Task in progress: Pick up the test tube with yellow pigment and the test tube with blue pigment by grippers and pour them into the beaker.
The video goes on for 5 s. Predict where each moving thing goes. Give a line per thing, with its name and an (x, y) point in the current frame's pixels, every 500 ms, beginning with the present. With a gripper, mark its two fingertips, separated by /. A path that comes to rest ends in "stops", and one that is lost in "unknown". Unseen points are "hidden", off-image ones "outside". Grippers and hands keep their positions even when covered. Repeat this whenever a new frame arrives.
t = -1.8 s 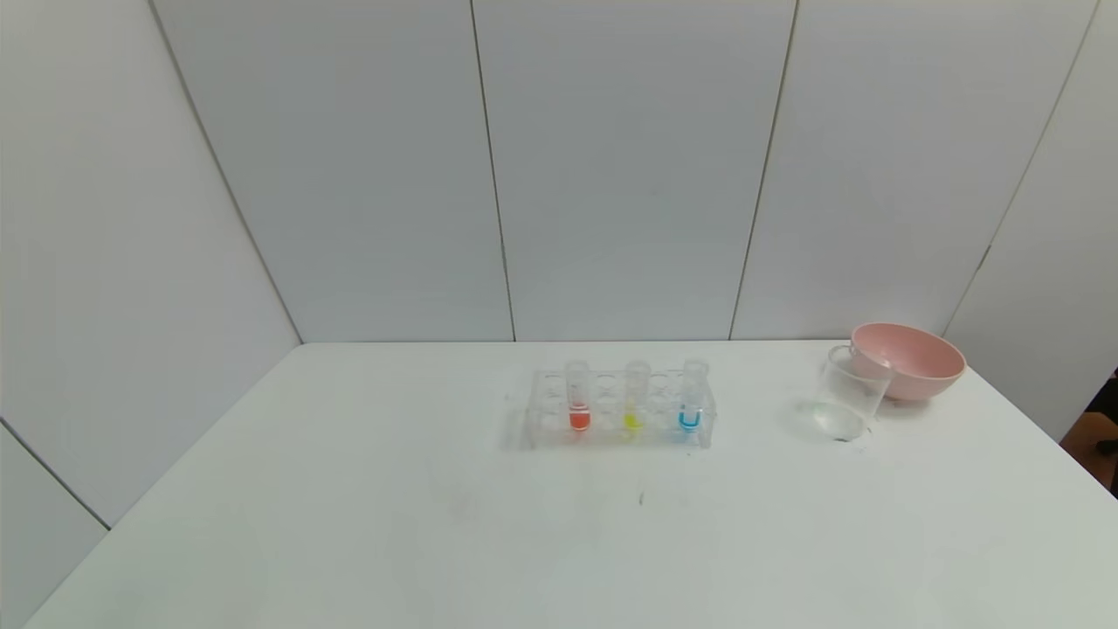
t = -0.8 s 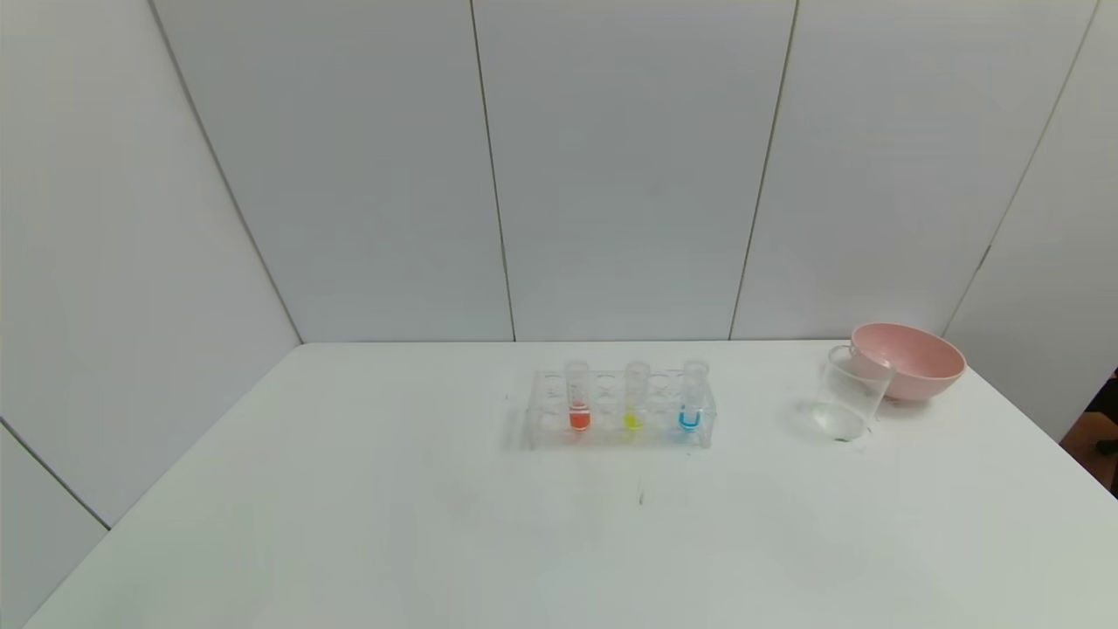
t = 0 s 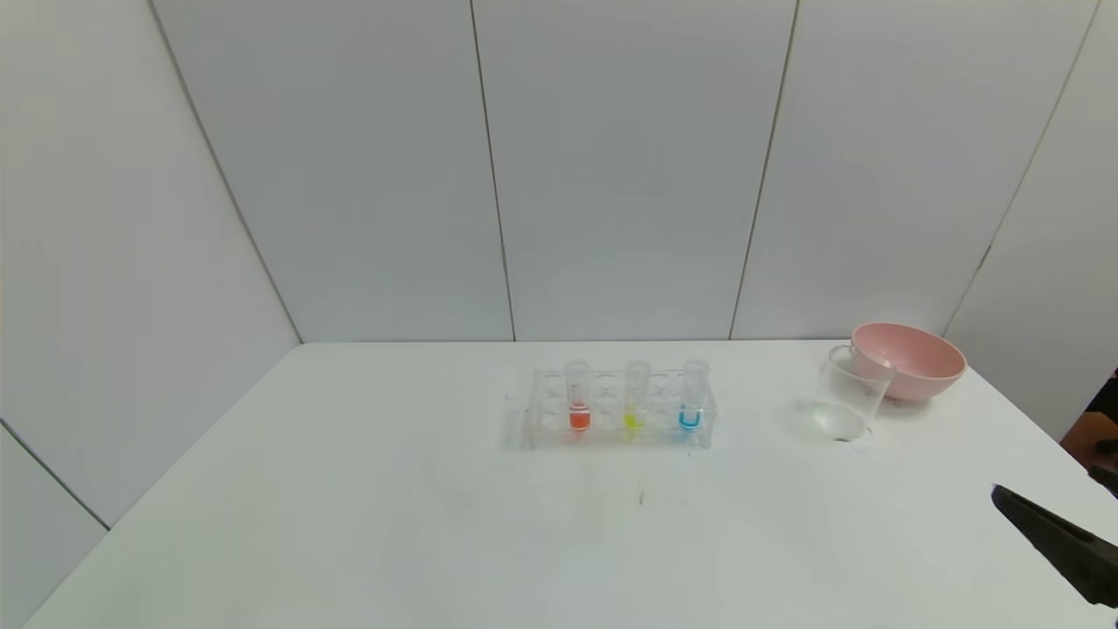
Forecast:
robot's right gripper: (999, 492)/(1091, 471) (832, 486)/(927, 468) (685, 456)/(785, 438) (606, 444)/(694, 431) (583, 411)/(659, 401) (591, 397)/(663, 388) (599, 383)/(669, 377) (603, 376)/(669, 372) (627, 378)/(649, 377) (629, 374)/(651, 373) (632, 324)/(656, 322)

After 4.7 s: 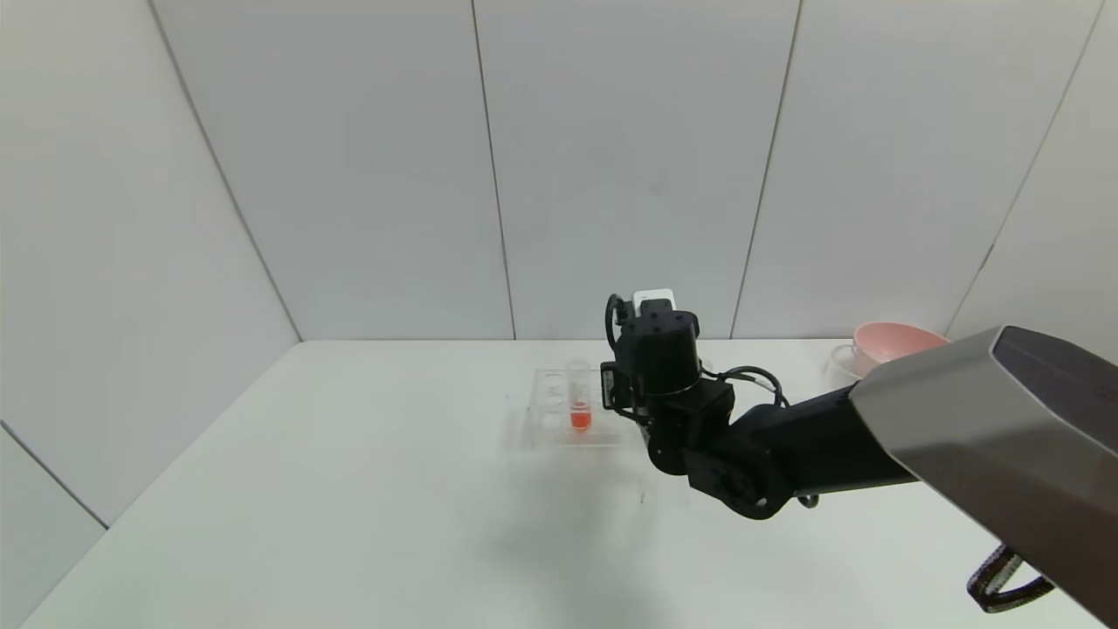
test tube with yellow pigment: hidden hidden hidden hidden (949, 335) (990, 328) (991, 338) (979, 349) (963, 344) (946, 338) (945, 344)
robot's right gripper: (632, 351)/(655, 349) (633, 320)/(657, 318) (635, 317)/(659, 311) (780, 329)/(802, 318) (924, 316)/(943, 303) (960, 316)/(978, 303) (961, 339)/(973, 324) (948, 353)/(955, 335) (938, 352)/(945, 332) (919, 348)/(925, 328) (919, 357)/(923, 336)

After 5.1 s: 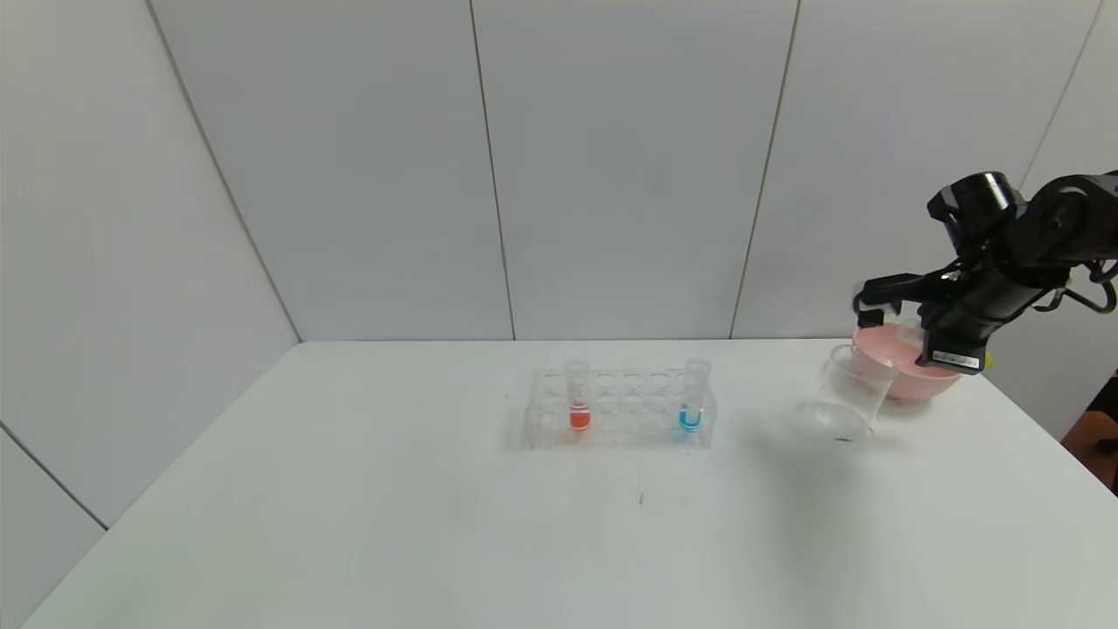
test tube with yellow pigment: (945, 346) (938, 351) (932, 353) (928, 353) (933, 354) (937, 352) (935, 349) (941, 345) (928, 334) (913, 327) (891, 304)
robot's right gripper: (920, 359)/(923, 338) (916, 364)/(919, 343) (913, 360)/(915, 340) (914, 361)/(914, 340) (921, 366)/(920, 344) (924, 364)/(921, 342) (921, 362)/(917, 340) (926, 361)/(921, 338) (917, 351)/(913, 328) (896, 340)/(899, 319) (851, 305)/(867, 295)

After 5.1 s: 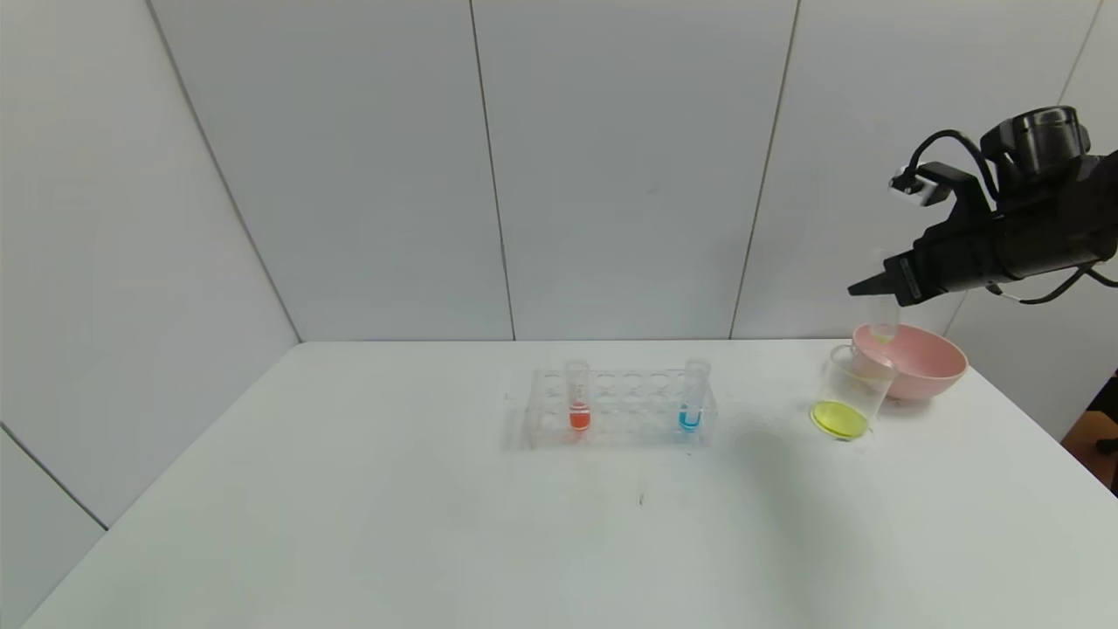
test tube with yellow pigment: (886, 297) (942, 304) (1041, 341) (990, 334) (938, 328) (899, 347) (893, 355) stops
robot's right gripper: (853, 284)/(870, 278) (878, 271)/(898, 268) (1016, 318)/(1041, 316) (986, 297)/(1007, 295) (917, 296)/(936, 294) (884, 311)/(916, 309) (883, 306)/(932, 303) (906, 307)/(968, 301) (907, 346)/(987, 342) (836, 398)/(942, 395) (705, 474)/(819, 469)

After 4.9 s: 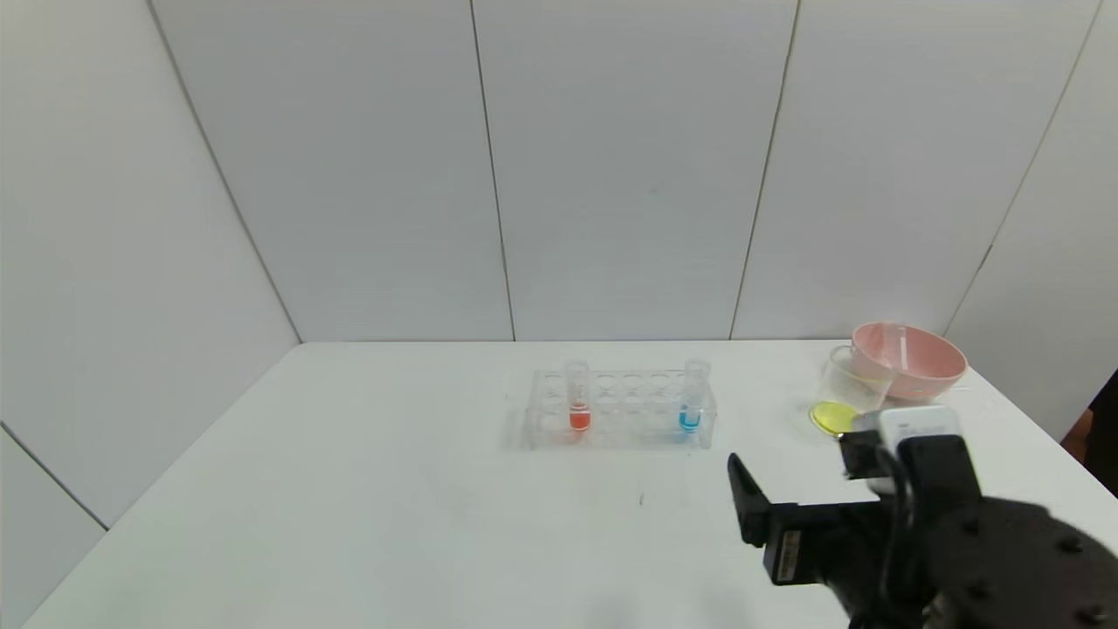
test tube with blue pigment: (692, 400) (692, 400) (692, 400) (692, 400) (692, 400) (692, 399) (695, 389) hidden hidden hidden (916, 387)
robot's right gripper: (735, 459)/(849, 452) (656, 495)/(761, 483) (659, 415)/(746, 406) (652, 390)/(728, 382) (650, 382)/(721, 377) (677, 379)/(702, 378) (682, 375)/(701, 373) (686, 338)/(707, 335) (689, 332)/(710, 329) (736, 363)/(753, 355) (919, 375)/(934, 365)

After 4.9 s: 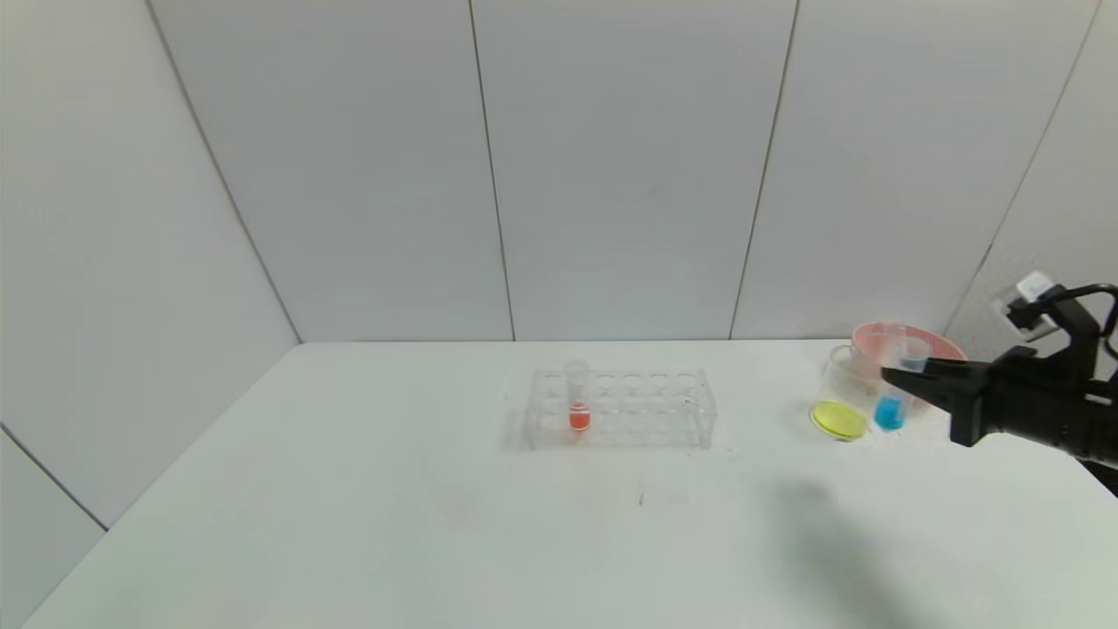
test tube with blue pigment: (900, 384) (1013, 399) (1006, 362) (976, 359) (945, 356) (934, 356) (936, 357) (939, 357) (941, 351) (944, 345) (947, 340)
robot's right gripper: (894, 371)/(909, 362) (1010, 385)/(1021, 373) (994, 346)/(1003, 334) (952, 343)/(960, 330) (916, 349)/(924, 335) (923, 350)/(930, 335) (923, 353)/(929, 336) (911, 360)/(917, 342) (906, 360)/(911, 343) (912, 347)/(916, 329) (916, 343)/(918, 324)

